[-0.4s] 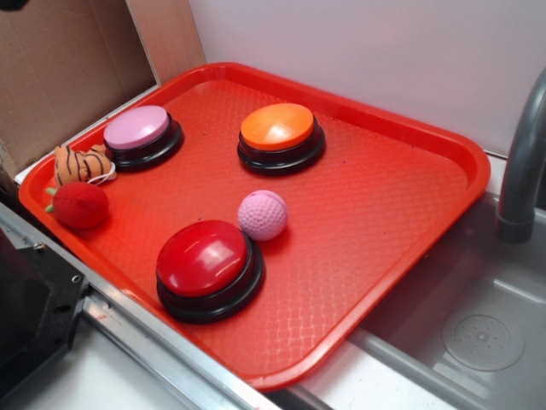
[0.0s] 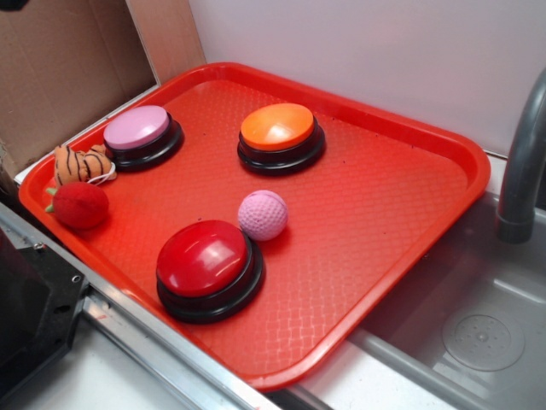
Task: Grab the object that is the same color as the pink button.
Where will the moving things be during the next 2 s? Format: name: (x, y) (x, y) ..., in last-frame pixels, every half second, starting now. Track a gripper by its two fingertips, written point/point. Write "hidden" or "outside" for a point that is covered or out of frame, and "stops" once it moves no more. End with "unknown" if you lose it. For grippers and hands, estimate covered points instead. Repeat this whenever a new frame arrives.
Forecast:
pink dimpled ball: (263, 215) (263, 215) (263, 215) (270, 220) (275, 223)
robot's right gripper: outside/(28, 9) (81, 57)/(136, 67) (183, 138)/(246, 148) (228, 199)/(288, 211) (251, 223)/(302, 235)

